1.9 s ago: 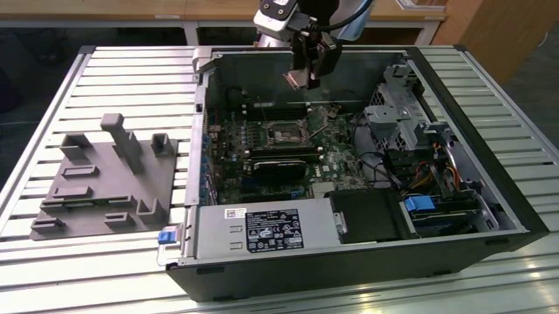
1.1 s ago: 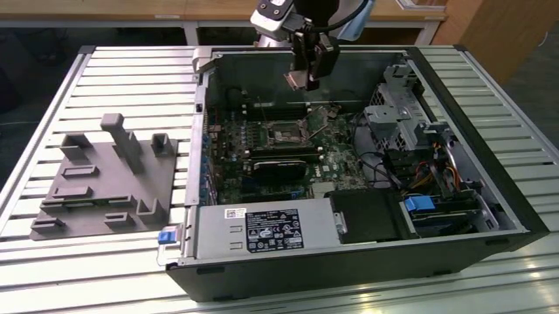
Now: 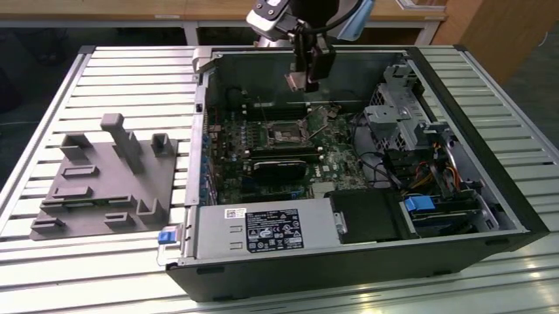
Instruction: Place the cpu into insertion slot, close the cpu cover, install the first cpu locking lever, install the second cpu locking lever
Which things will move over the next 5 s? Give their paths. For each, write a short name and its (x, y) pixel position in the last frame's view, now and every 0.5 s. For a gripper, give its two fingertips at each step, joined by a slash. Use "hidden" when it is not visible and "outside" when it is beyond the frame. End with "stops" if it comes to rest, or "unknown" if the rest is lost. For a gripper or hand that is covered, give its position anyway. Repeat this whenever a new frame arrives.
silver CPU chip: (299, 81) (299, 82) (299, 84) (299, 86) (298, 89) (298, 92) (298, 95) (297, 98) stops
gripper: (308, 101)/(301, 84) (308, 102)/(302, 85) (307, 103)/(302, 86) (307, 106)/(302, 89) (306, 110)/(302, 92) (306, 113)/(301, 95) (305, 114)/(301, 97) (304, 117)/(300, 100) stops

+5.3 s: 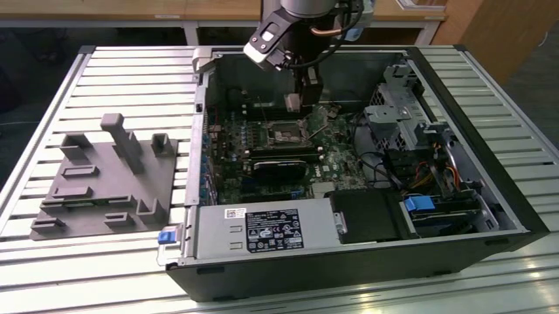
silver CPU chip: (296, 103) (296, 103) (296, 105) (295, 107) (295, 108) (294, 110) (294, 112) (293, 114) (291, 115) (289, 117) (288, 119)
gripper: (304, 120)/(300, 104) (304, 121)/(300, 104) (304, 122)/(300, 105) (303, 123)/(299, 106) (303, 125)/(299, 108) (302, 128)/(298, 111) (301, 130)/(297, 114) (300, 131)/(296, 115) (299, 133)/(295, 117) (296, 134)/(293, 118) (294, 136)/(290, 120)

